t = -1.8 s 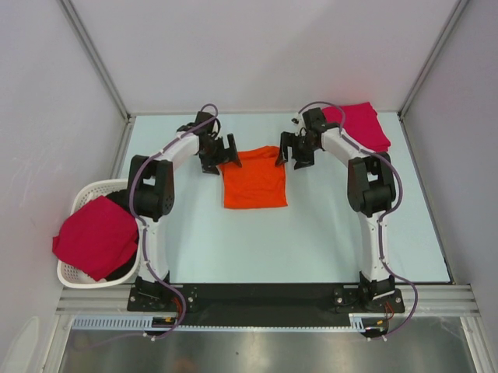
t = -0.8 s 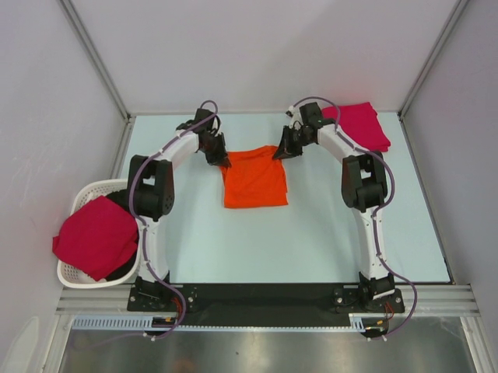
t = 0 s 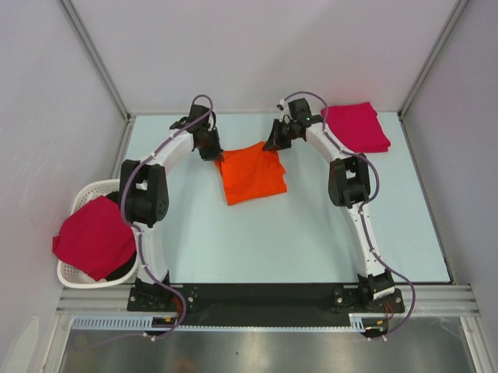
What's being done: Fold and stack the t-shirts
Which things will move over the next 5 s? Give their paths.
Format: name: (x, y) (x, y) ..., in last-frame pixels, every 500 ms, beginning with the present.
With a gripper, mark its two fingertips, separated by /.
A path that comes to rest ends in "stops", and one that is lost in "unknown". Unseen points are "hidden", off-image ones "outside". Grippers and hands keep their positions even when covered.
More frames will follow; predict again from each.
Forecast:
folded crimson t-shirt: (355, 129) (355, 129) (355, 129) (355, 129) (355, 129) (355, 129) (355, 129) (355, 129) (355, 129) (348, 133) (331, 163)
robot's left gripper: (222, 159)/(222, 159) (211, 162)/(228, 156) (240, 172)/(240, 172) (239, 172)/(239, 172) (229, 164)/(247, 157) (228, 116)/(247, 109) (224, 133)/(242, 124) (224, 142)/(242, 134) (224, 143)/(242, 135) (224, 146)/(241, 138) (228, 149)/(246, 142)
robot's right gripper: (265, 150)/(265, 150) (269, 152)/(282, 155) (255, 169)/(255, 169) (261, 169)/(261, 169) (264, 157)/(274, 160) (309, 109)/(326, 119) (364, 121)/(377, 137) (373, 140)/(381, 157) (377, 139)/(382, 151) (368, 151)/(368, 151) (349, 191)/(349, 191)

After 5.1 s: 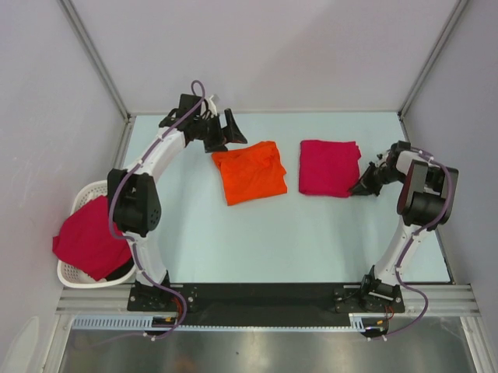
orange t-shirt: (251, 173) (251, 173) (251, 173) (251, 173) (251, 173) (251, 173) (251, 173) (253, 169) (262, 153) (276, 145) (298, 141)
folded crimson t-shirt: (329, 168) (329, 197) stops
robot's left gripper: (228, 149)/(246, 142) (231, 154)/(249, 147) (224, 150)/(244, 144) (209, 163)/(230, 154) (212, 198)/(231, 187) (216, 195)/(233, 183) (233, 185)/(242, 179) (240, 182)/(240, 182) (249, 154)/(249, 154) (270, 147)/(270, 147) (286, 141)/(286, 141)
robot's right gripper: (349, 194)/(349, 194) (350, 223)/(351, 224) (342, 147)/(362, 157) (284, 167)/(300, 173) (277, 167)/(291, 175) (271, 167)/(284, 175) (258, 175)/(266, 181) (263, 181)/(263, 181) (275, 160)/(276, 161) (288, 154)/(288, 154) (312, 147)/(313, 148)

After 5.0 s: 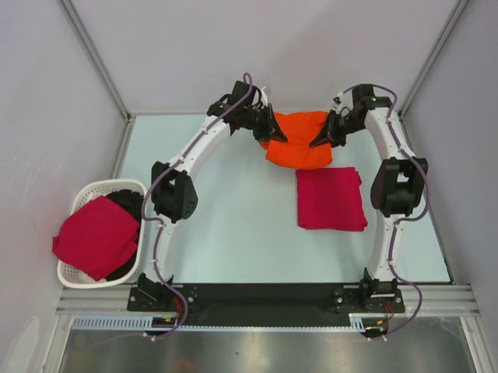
orange t-shirt: (298, 140) (312, 179) (321, 205) (319, 209) stops
robot's left gripper: (286, 141)/(286, 141) (312, 186)/(312, 186) (305, 208)/(317, 205) (293, 203)/(314, 199) (267, 203)/(289, 199) (269, 202)/(291, 198) (276, 195)/(297, 190) (272, 190)/(293, 185) (278, 186)/(298, 180) (286, 202)/(297, 199) (289, 205)/(290, 204)
robot's right gripper: (312, 147)/(313, 148) (330, 188)/(330, 188) (332, 217)/(335, 219) (327, 203)/(346, 217) (333, 190)/(354, 202) (331, 192)/(351, 204) (327, 182)/(346, 194) (324, 180)/(343, 192) (322, 179)/(340, 191) (322, 184)/(329, 190) (324, 189)/(326, 190)

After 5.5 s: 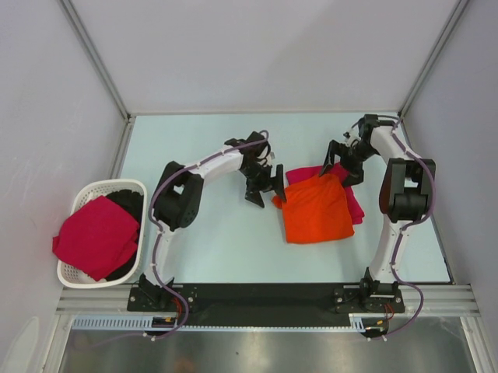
orange t-shirt: (316, 210) (316, 210) (316, 210) (317, 205) (321, 196) (322, 194) (321, 195) (322, 192) stops
robot's left gripper: (265, 206)/(285, 201) (269, 201)/(288, 195) (289, 198)/(289, 198) (293, 193)/(293, 193) (311, 170)/(311, 170) (302, 176)/(302, 176) (300, 174)/(300, 174) (294, 183)/(308, 176) (279, 185)/(298, 177) (277, 196)/(296, 188) (279, 197)/(297, 189)
robot's right gripper: (320, 176)/(339, 187) (320, 182)/(339, 192) (321, 188)/(331, 194) (326, 187)/(326, 187) (334, 177)/(334, 177) (336, 174)/(336, 174) (333, 179)/(333, 179) (330, 173)/(334, 176) (337, 165)/(357, 176) (341, 194)/(361, 207) (341, 197)/(361, 210)

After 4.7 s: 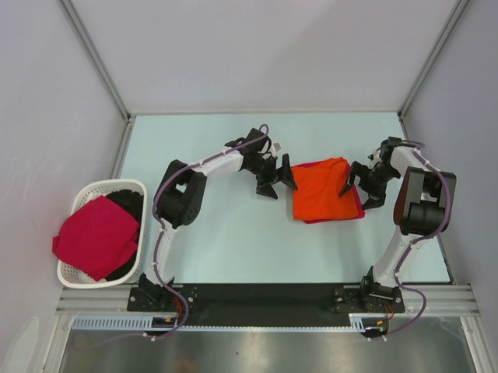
orange t-shirt: (323, 190) (323, 190) (323, 190) (323, 189) (325, 180) (333, 158) (353, 141) (375, 140) stops
folded crimson t-shirt: (327, 192) (327, 192) (326, 192) (324, 191) (324, 182) (333, 161) (352, 143) (375, 141) (380, 142) stops
robot's left gripper: (278, 197)/(297, 189) (279, 198)/(297, 190) (278, 198)/(297, 190) (300, 188)/(300, 188) (299, 179)/(313, 171) (288, 159)/(302, 151) (284, 176)/(299, 168) (283, 180)/(298, 173) (270, 168)/(291, 164) (232, 140)/(256, 138) (195, 141)/(221, 137)
robot's right gripper: (340, 196)/(360, 209) (342, 199)/(363, 210) (344, 208)/(348, 210) (345, 207)/(346, 208) (347, 194)/(349, 195) (352, 171)/(354, 172) (377, 155)/(379, 157) (398, 157)/(399, 159) (391, 138)/(407, 153) (289, 129)/(311, 134) (245, 176)/(268, 175)

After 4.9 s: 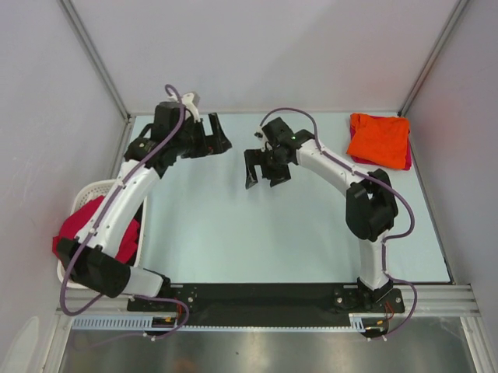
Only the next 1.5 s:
robot's left gripper: (205, 148)/(230, 144) (187, 132)/(215, 130) (182, 146)/(210, 144) (174, 151)/(202, 148)
robot's right gripper: (248, 186)/(270, 184) (245, 178)/(267, 175) (243, 185)/(264, 183) (239, 190)/(260, 188)

